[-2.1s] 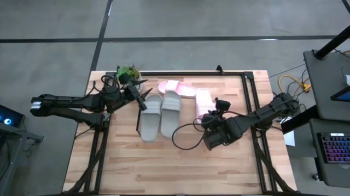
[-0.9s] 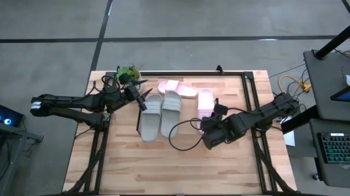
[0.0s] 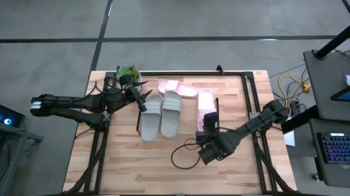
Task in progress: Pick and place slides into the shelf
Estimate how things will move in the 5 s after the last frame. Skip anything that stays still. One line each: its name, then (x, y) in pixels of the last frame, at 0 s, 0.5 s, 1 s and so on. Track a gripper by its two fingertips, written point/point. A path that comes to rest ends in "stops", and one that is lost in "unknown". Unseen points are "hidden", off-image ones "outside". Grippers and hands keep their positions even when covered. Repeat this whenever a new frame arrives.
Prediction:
pink slide sandal: (207, 112) (207, 113) (206, 115) (206, 116) (206, 118) (206, 120) stops
robot's left gripper: (147, 81)/(151, 88) (147, 81)/(151, 89) (147, 81)/(151, 89) (147, 82)/(151, 89) (147, 81)/(151, 89) (147, 82)/(151, 89) (147, 82)/(151, 89) (147, 82)/(151, 89) (149, 84)/(152, 92) (159, 70)/(162, 76) (162, 65)/(165, 67)
robot's right gripper: (203, 125)/(203, 119) (205, 122)/(205, 118) (205, 121)/(205, 121) (205, 124)/(205, 124) (205, 127)/(205, 127) (206, 130)/(206, 130) (206, 132)/(207, 131) (201, 128)/(203, 122) (212, 104)/(215, 99) (215, 103)/(218, 99) (215, 103)/(218, 99)

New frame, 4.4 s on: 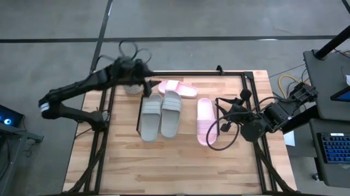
robot's left gripper: (157, 74)/(160, 81) (162, 65)/(165, 67) (160, 64)/(164, 66) (161, 73)/(166, 74) (162, 76)/(166, 76) (162, 77)/(166, 77) (164, 78)/(167, 78) (163, 79)/(167, 79) (165, 82)/(168, 82) (167, 82)/(171, 82) (168, 84)/(172, 84)
robot's right gripper: (216, 103)/(218, 99) (215, 103)/(218, 99) (215, 100)/(218, 96) (215, 96)/(218, 92) stops

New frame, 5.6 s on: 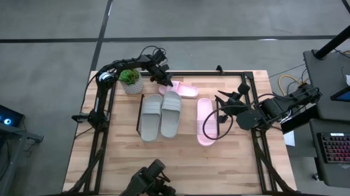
pink slide sandal: (178, 90) (179, 90) (178, 88) (179, 81) (180, 70) (176, 61) (172, 57) (177, 56) (181, 55) (183, 55) (186, 57)
robot's left gripper: (168, 86)/(172, 86) (171, 84)/(171, 84) (172, 82)/(172, 82) (172, 77)/(172, 77) (171, 69)/(171, 69) (163, 57)/(163, 57) (155, 60)/(155, 60) (160, 60)/(160, 60) (164, 62)/(164, 62) (166, 66)/(166, 66) (170, 69)/(170, 69)
robot's right gripper: (215, 95)/(217, 91) (215, 95)/(217, 92) (215, 94)/(217, 92) (215, 94)/(217, 92) (215, 94)/(217, 92) (214, 94)/(216, 91) (196, 104)/(198, 95) (183, 92)/(184, 84) (180, 77)/(183, 69) (180, 74)/(183, 67) (180, 73)/(182, 68)

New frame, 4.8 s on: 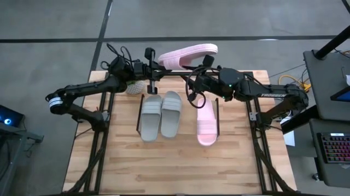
pink slide sandal: (186, 57) (185, 57) (189, 60) (194, 64) (194, 73) (190, 90) (188, 102) (188, 113) (188, 120) stops
robot's left gripper: (171, 69)/(171, 69) (169, 69)/(169, 69) (170, 70)/(170, 72) (159, 64)/(160, 75) (134, 68)/(136, 78) (132, 67)/(135, 76) (136, 66)/(140, 74) stops
robot's right gripper: (179, 73)/(182, 67) (181, 70)/(181, 70) (183, 69)/(183, 69) (193, 71)/(193, 71) (197, 85)/(197, 85) (193, 101)/(193, 101) (192, 108)/(192, 108) (192, 119)/(192, 119) (193, 126)/(193, 126) stops

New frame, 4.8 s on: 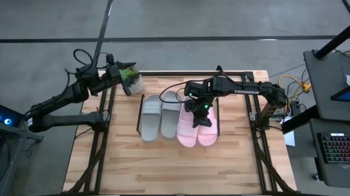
robot's left gripper: (136, 63)/(140, 72) (136, 63)/(141, 72) (136, 64)/(141, 72) (136, 70)/(139, 78) (132, 75)/(135, 83) (133, 81)/(136, 88) (131, 82)/(135, 89) (128, 83)/(132, 90) (126, 83)/(129, 90) stops
robot's right gripper: (194, 126)/(194, 126) (194, 127)/(193, 124) (196, 124)/(194, 119) (190, 114)/(189, 108) (182, 132)/(182, 126) (183, 143)/(184, 136) (183, 154)/(184, 146) (181, 143)/(181, 138) (184, 135)/(184, 131) (185, 132)/(185, 130) (184, 133)/(184, 133)

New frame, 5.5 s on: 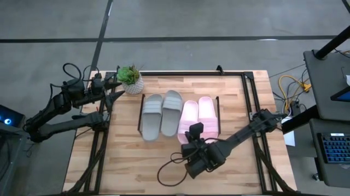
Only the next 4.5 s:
robot's left gripper: (125, 84)/(128, 91) (125, 84)/(128, 91) (125, 85)/(128, 91) (123, 81)/(125, 89) (118, 81)/(121, 88) (131, 90)/(132, 98) (131, 96)/(131, 97) (130, 91)/(130, 91) (133, 92)/(133, 92) (137, 101)/(137, 101)
robot's right gripper: (186, 131)/(186, 131) (185, 133)/(186, 131) (182, 133)/(183, 126) (178, 135)/(178, 133) (187, 120)/(187, 120) (199, 82)/(199, 82) (199, 90)/(199, 90) stops

